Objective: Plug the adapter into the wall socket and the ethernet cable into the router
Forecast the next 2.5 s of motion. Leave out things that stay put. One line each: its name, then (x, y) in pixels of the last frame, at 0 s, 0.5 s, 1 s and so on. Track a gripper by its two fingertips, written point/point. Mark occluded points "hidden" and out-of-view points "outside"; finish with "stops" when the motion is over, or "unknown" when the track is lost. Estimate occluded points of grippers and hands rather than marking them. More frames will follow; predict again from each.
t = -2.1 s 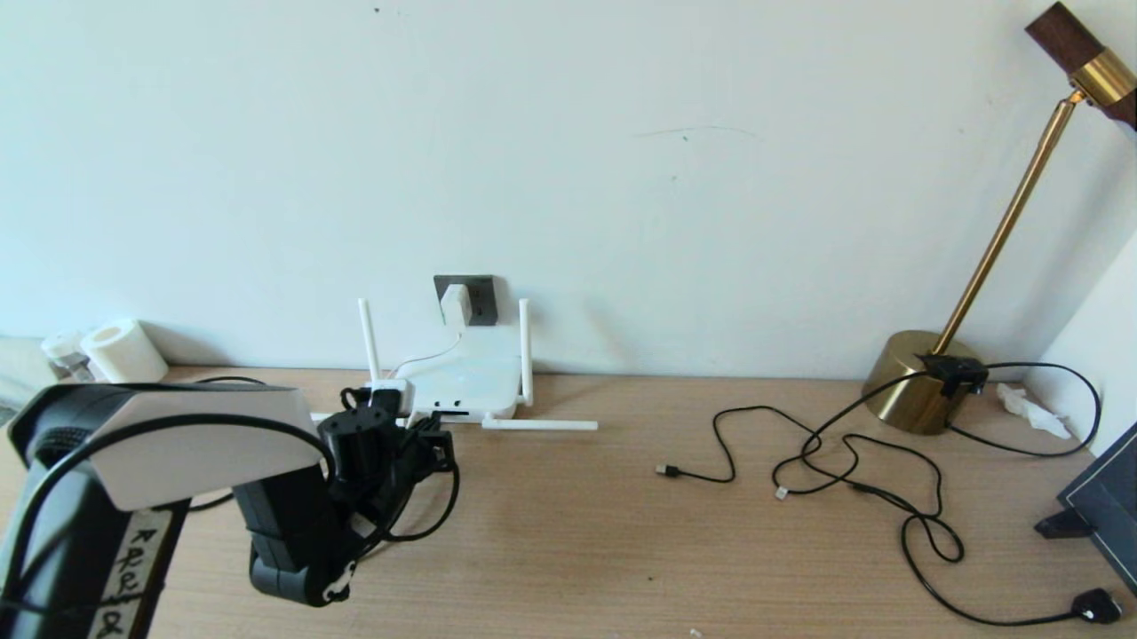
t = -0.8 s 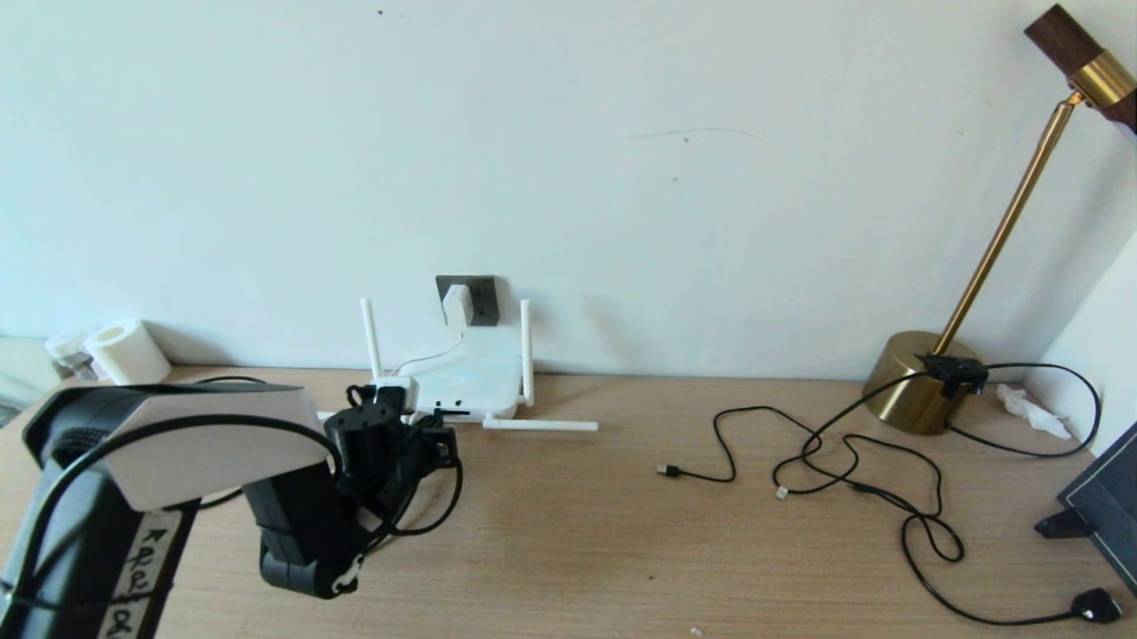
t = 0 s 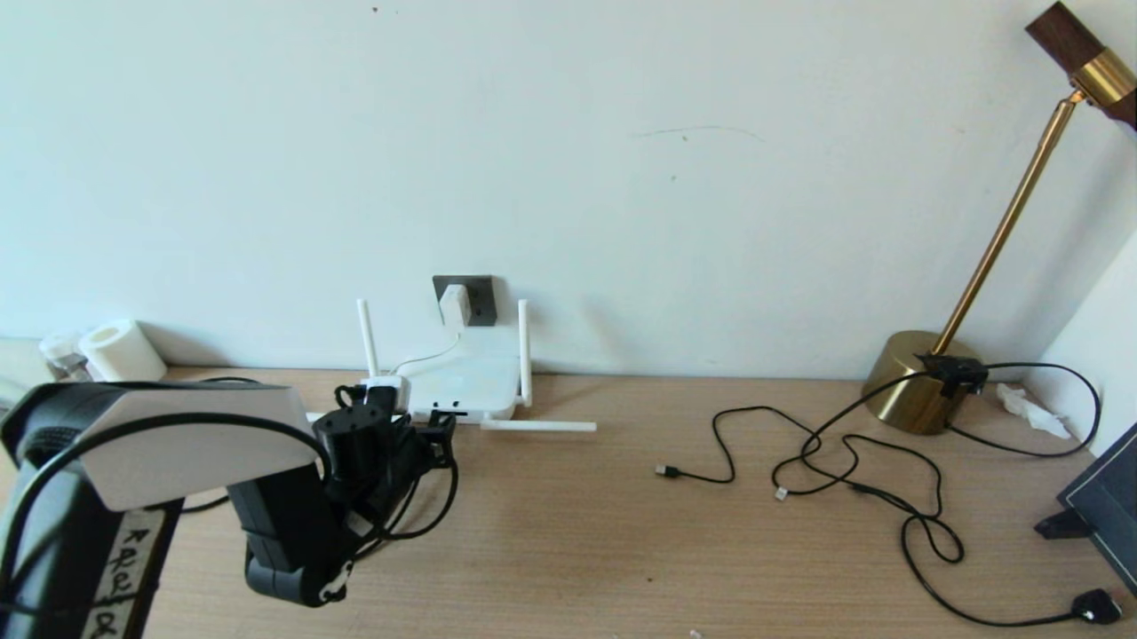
robot's left gripper: (409, 416)/(450, 417) (394, 427)/(454, 430) (368, 327)/(409, 329) (223, 503)/(227, 504) outside outside

